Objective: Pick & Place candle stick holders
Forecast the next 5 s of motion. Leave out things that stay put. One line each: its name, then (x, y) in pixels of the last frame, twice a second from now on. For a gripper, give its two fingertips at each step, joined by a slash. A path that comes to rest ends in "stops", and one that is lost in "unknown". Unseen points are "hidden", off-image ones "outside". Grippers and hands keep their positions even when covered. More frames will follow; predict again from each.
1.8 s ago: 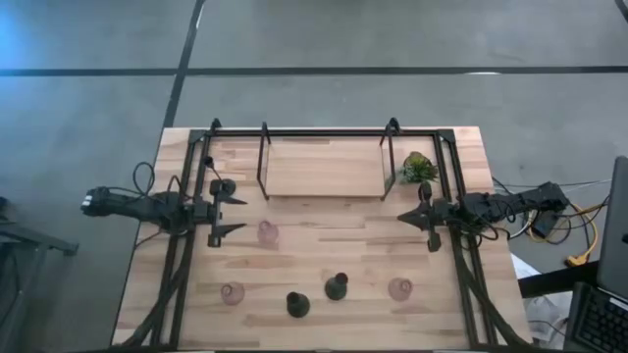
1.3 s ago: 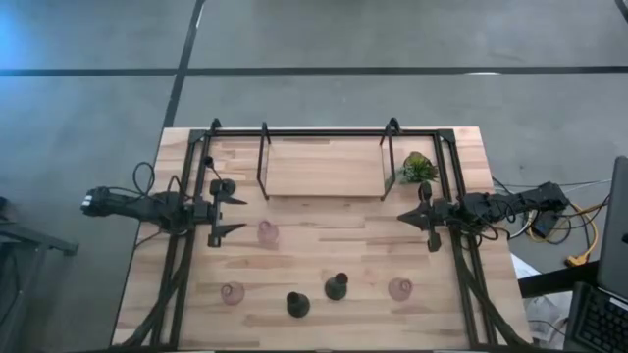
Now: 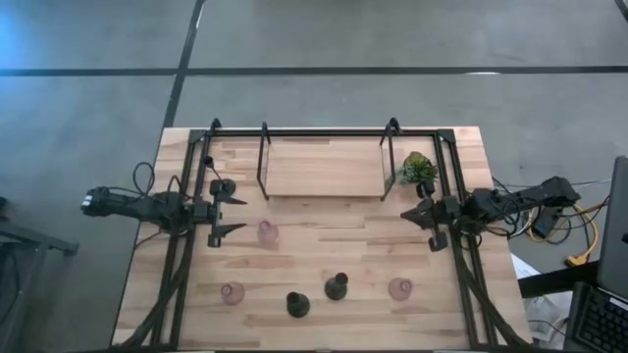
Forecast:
black candlestick holder: (337, 286) (337, 286) (337, 286) (337, 286) (337, 286) (337, 286) (337, 286) (341, 269) (340, 228) (332, 176) (327, 152)
robot's right gripper: (400, 215)/(400, 215) (384, 219)/(384, 219) (366, 260)/(366, 260) (351, 278)/(350, 277) (347, 284)/(343, 276) (344, 286)/(340, 276) (338, 290)/(335, 283) (334, 282)/(334, 282) (332, 226)/(332, 226) (334, 155)/(334, 155) (319, 137)/(319, 137)

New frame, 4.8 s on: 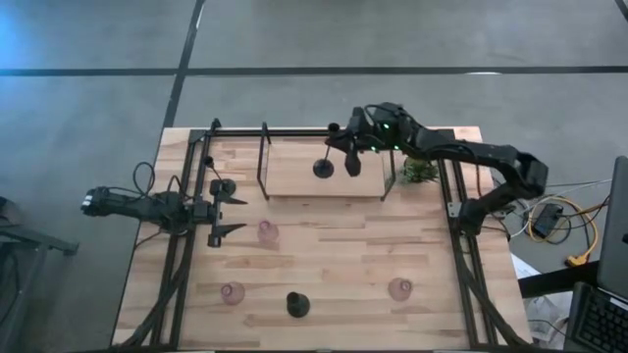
robot's right gripper: (325, 141)/(325, 141) (319, 131)/(319, 130) (325, 135)/(325, 135) (327, 132)/(327, 132) (327, 138)/(327, 138) (326, 140)/(326, 140) (324, 144)/(324, 143) (324, 149)/(325, 140) (340, 156)/(342, 145) (349, 201)/(348, 192) (336, 262)/(333, 254)

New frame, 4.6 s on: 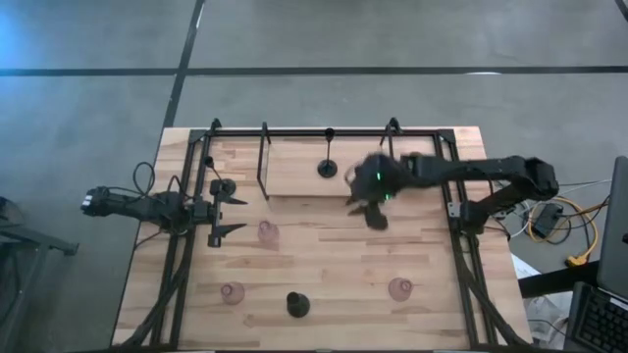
black candlestick holder: (297, 304) (297, 304) (297, 304) (300, 305) (326, 260) (353, 182) (358, 134) (347, 133) (344, 136) stops
robot's right gripper: (349, 213)/(347, 205) (332, 270)/(329, 262) (307, 296)/(303, 289) (292, 306)/(289, 302) (322, 275)/(322, 275) (362, 157)/(362, 157) (356, 126)/(356, 126) (342, 124)/(342, 124) (342, 129)/(342, 129) stops

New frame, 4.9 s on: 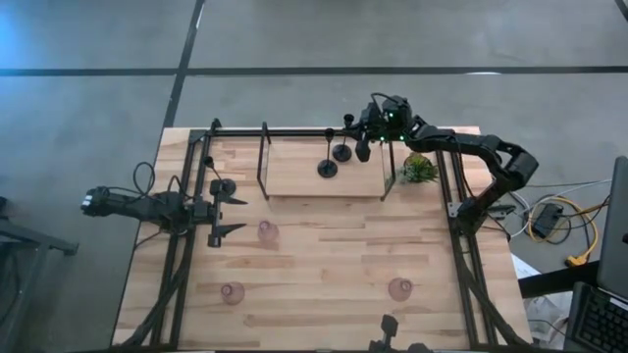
robot's left gripper: (248, 205)/(247, 225) (248, 205)/(248, 225) (248, 205)/(248, 225) (248, 205)/(247, 225) (248, 205)/(248, 225) (247, 201)/(246, 221) (225, 163)/(235, 178) (216, 163)/(226, 177) (232, 176)/(241, 188) (232, 185)/(244, 192) (218, 188)/(229, 191)
robot's right gripper: (342, 132)/(342, 132) (341, 134)/(341, 133) (342, 139)/(344, 131) (352, 147)/(356, 135) (367, 163)/(368, 152) (380, 200)/(377, 190) (381, 213)/(379, 207) (381, 216)/(380, 211) (379, 214)/(378, 210) (385, 216)/(384, 212) (387, 216)/(386, 213)

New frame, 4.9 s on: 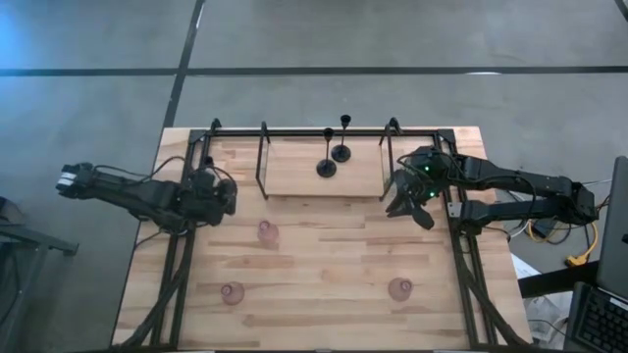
black candlestick holder: (220, 177) (220, 177) (220, 177) (218, 177) (221, 173) (217, 134) (257, 124) (289, 121) (302, 129) (306, 134) (307, 137)
robot's left gripper: (221, 189)/(233, 192) (213, 181)/(225, 183) (213, 174)/(225, 175) (214, 171)/(218, 171) (220, 166)/(221, 166) (216, 127)/(217, 128) (264, 123)/(264, 124) (288, 111)/(289, 111) (302, 123)/(303, 124) (305, 129)/(306, 130) (304, 130)/(304, 131)

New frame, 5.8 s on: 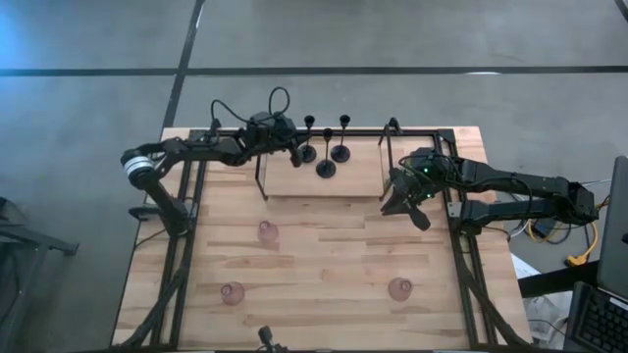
robot's left gripper: (309, 133)/(310, 134) (310, 132)/(310, 133) (310, 132)/(311, 133) (312, 133)/(312, 133) (311, 134)/(313, 137) (311, 134)/(313, 138) (308, 132)/(313, 140) (299, 130)/(304, 138) (276, 134)/(279, 143) (250, 167)/(252, 177) (251, 196)/(254, 205)
robot's right gripper: (382, 214)/(381, 212) (382, 214)/(381, 212) (382, 214)/(381, 212) (382, 214)/(381, 212) (382, 214)/(381, 212) (382, 215)/(382, 212) (382, 215)/(382, 212) (382, 215)/(382, 212) (382, 215)/(382, 212) (384, 222)/(384, 222) (408, 251)/(408, 251)

